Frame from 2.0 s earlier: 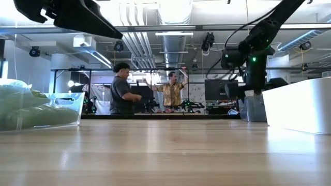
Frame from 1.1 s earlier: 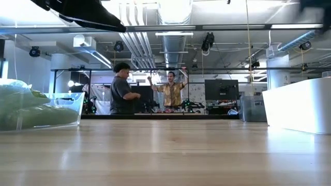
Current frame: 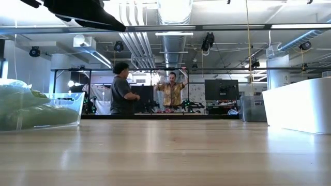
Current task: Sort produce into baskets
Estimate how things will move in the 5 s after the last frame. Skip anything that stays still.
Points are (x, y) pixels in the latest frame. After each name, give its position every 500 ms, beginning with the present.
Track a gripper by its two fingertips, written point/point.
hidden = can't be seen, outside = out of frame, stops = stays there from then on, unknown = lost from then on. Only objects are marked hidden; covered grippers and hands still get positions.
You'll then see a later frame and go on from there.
yellow-green lime: hidden hidden hidden hidden (244, 74) (249, 99) (248, 112) stops
robot's left gripper: (123, 27)/(114, 21) (124, 27)/(114, 21) (124, 27)/(114, 21) (124, 27)/(114, 21) (125, 24)/(116, 17) stops
robot's right gripper: outside outside outside (239, 4)/(239, 12) (229, 66)/(237, 63) (246, 104)/(254, 102) (243, 111)/(256, 108) (219, 70)/(234, 72) outside outside outside

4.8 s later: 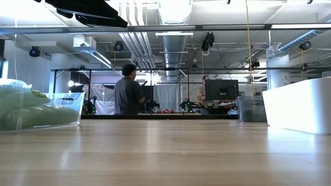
green lime: hidden hidden hidden hidden hidden hidden hidden hidden hidden (317, 24) (284, 48)
robot's right gripper: outside outside outside outside outside outside outside outside outside outside (267, 43)/(273, 43)

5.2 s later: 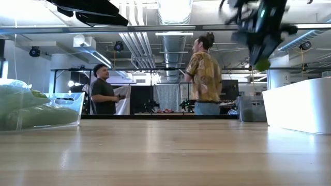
green lime: (262, 64) (259, 85) (257, 106) hidden hidden hidden hidden hidden hidden hidden hidden
pale green oval fruit: hidden hidden hidden hidden hidden hidden hidden hidden hidden (7, 43) (155, 111)
robot's left gripper: (126, 21)/(117, 12) (128, 17)/(121, 7) (128, 17)/(120, 7) (129, 12)/outside outside outside outside outside outside outside (161, 116)/(161, 117)
robot's right gripper: (257, 64)/(265, 62) (250, 97)/(258, 96) (248, 115)/(257, 114) (239, 103)/(254, 102) (214, 55)/(224, 61) (207, 45)/(211, 52) (182, 37)/(186, 43) (181, 35)/(186, 42) (187, 47)/(192, 53) (190, 7)/(190, 25) (209, 2)/(205, 26)

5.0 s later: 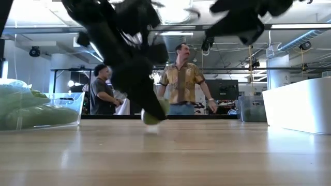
pale green oval fruit: (155, 111) (157, 114) (160, 118) (160, 118) (160, 118) (187, 91) (215, 65) (258, 93) (260, 108) hidden hidden
robot's left gripper: (161, 116)/(161, 117) (168, 125)/(171, 129) (169, 108)/(172, 109) (143, 76)/(143, 66) (124, 47)/(117, 30) (108, 43)/(99, 28) (101, 26)/(89, 12) (98, 21)/(86, 6) (98, 20)/(86, 5) (98, 18)/(86, 2) (99, 17)/(86, 2)
robot's right gripper: (209, 2)/(205, 26) (200, 58)/(201, 68) (190, 70)/(194, 77) (164, 89)/(174, 91) (153, 119)/(158, 117) (146, 112)/(151, 111) (201, 71)/(208, 70) (252, 96)/(262, 94) (258, 112)/(271, 110) (246, 101)/(263, 100) (236, 100)/(251, 100)

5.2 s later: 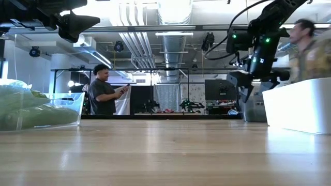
robot's left gripper: (99, 17)/(86, 2) (98, 17)/(86, 1) (91, 21)/outside (92, 12)/outside (93, 23)/(80, 7) (89, 31)/(82, 21) (81, 32)/(74, 23) (81, 41)/(76, 35) (81, 44)/(75, 37) (82, 49)/(76, 43) (82, 51)/(76, 45)
robot's right gripper: (244, 103)/(259, 101) (236, 81)/(248, 81) (194, 38)/(200, 44) (199, 2)/(198, 11) (242, 24)/(242, 28) (267, 21)/(267, 21) (274, 26)/(274, 26) (272, 42)/(272, 42) (271, 48)/(271, 48) stops

